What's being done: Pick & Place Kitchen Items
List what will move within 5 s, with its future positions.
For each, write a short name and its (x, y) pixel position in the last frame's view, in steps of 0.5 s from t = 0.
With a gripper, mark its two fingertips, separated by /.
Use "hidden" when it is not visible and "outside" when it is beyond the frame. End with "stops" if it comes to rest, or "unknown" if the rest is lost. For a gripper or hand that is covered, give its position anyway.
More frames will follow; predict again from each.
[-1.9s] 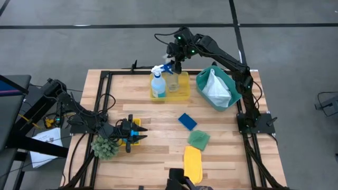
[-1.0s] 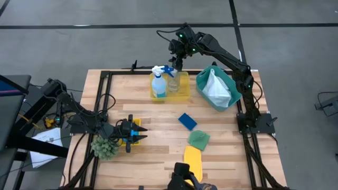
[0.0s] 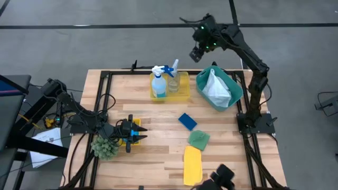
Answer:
robot's right gripper: (193, 52)/(198, 46) (199, 62)/(204, 57) (208, 81)/(213, 76) (200, 106)/(204, 101) (190, 116)/(193, 111) (189, 121)/(193, 116) (188, 121)/(192, 117) (188, 120)/(193, 115) (189, 122)/(193, 117) (188, 123)/(192, 119) (190, 122)/(191, 121)

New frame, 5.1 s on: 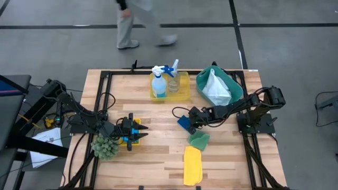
blue sponge: (186, 123) (181, 127) (177, 127) (172, 124) (170, 128) (169, 136) (167, 138) (169, 130) (175, 135) (168, 136) (168, 135)
robot's left gripper: (148, 129)/(148, 134) (148, 129)/(148, 134) (148, 128)/(148, 134) (151, 125)/(151, 130) (157, 127)/(157, 134) (155, 132)/(154, 138) (156, 135)/(152, 140) (161, 129)/(159, 133) (164, 125)/(164, 126) (164, 129)/(164, 131) (164, 131)/(162, 133)
robot's right gripper: (190, 122)/(191, 122) (186, 125)/(186, 125) (183, 125)/(183, 125) (177, 122)/(177, 122) (175, 123)/(175, 123) (175, 132)/(175, 132) (171, 131)/(171, 131) (175, 130)/(175, 130) (179, 136)/(179, 136) (173, 138)/(173, 138) (174, 137)/(174, 137)

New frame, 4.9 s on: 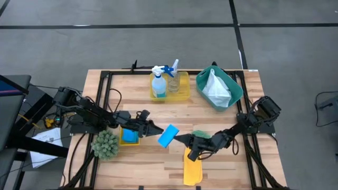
blue sponge: (168, 136) (167, 133) (166, 132) (165, 130) (166, 128) (161, 122) (150, 124) (149, 128) (149, 137) (149, 145) (149, 154)
robot's left gripper: (164, 131)/(163, 133) (164, 131)/(162, 133) (164, 131)/(162, 133) (163, 132)/(162, 133) (163, 131)/(163, 131) (161, 125)/(161, 125) (148, 125)/(148, 125) (146, 128)/(146, 129) (149, 136)/(149, 136) (146, 145)/(146, 145) (147, 151)/(147, 151)
robot's right gripper: (173, 138)/(173, 138) (173, 135)/(173, 135) (171, 132)/(171, 132) (171, 132)/(171, 132) (175, 130)/(175, 130) (182, 124)/(183, 123) (184, 124)/(185, 123) (184, 124)/(185, 123) (181, 129)/(182, 127) (175, 148)/(175, 146) (168, 149)/(168, 146)

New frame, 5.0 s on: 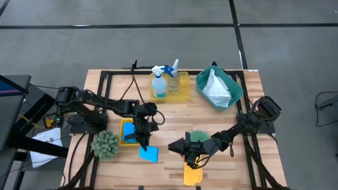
blue sponge: (149, 154) (150, 153) (150, 153) (151, 152) (154, 149) (157, 143) (161, 125) (149, 122) (136, 132) (134, 132) (133, 131)
robot's left gripper: (147, 151)/(147, 151) (148, 151)/(148, 151) (148, 151)/(148, 151) (148, 150)/(148, 151) (150, 149)/(150, 150) (156, 132)/(154, 134) (155, 121)/(152, 124) (139, 126)/(136, 131) (123, 147)/(120, 152) (119, 162)/(115, 167) (119, 164)/(115, 169)
robot's right gripper: (168, 149)/(168, 146) (165, 150)/(164, 146) (161, 150)/(159, 148) (159, 149)/(158, 148) (158, 149)/(158, 148) (164, 141)/(164, 140) (168, 126)/(168, 126) (156, 126)/(156, 126) (144, 135)/(144, 135) (141, 136)/(141, 136) (139, 134)/(139, 134)

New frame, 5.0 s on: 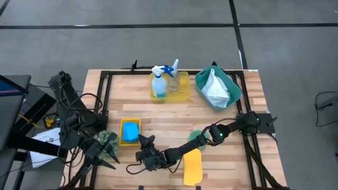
robot's right gripper: (139, 134)/(139, 134) (139, 130)/(139, 130) (138, 130)/(138, 130) (137, 130)/(138, 129) (135, 134)/(136, 132) (134, 135)/(135, 134) (132, 136)/(133, 135) (133, 136)/(135, 131) (133, 139)/(135, 133) (132, 140)/(133, 135) (130, 142)/(132, 136)

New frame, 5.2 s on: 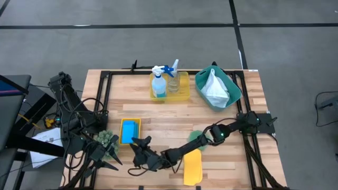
robot's left gripper: (122, 166)/(118, 170) (123, 163)/(120, 168) (124, 162)/(120, 167) (126, 159)/(123, 164) (137, 125)/(138, 130) (139, 120)/(138, 125) (136, 121)/(135, 125) (137, 118)/(136, 122) (135, 118)/(134, 122) (130, 111)/(130, 115) (132, 113)/(131, 117)
robot's right gripper: (130, 143)/(132, 137) (143, 135)/(144, 129) (164, 121)/(165, 114) (182, 112)/(185, 105) (197, 115)/(199, 108) (201, 119)/(202, 112) (201, 121)/(202, 114) (197, 126)/(197, 119) stops

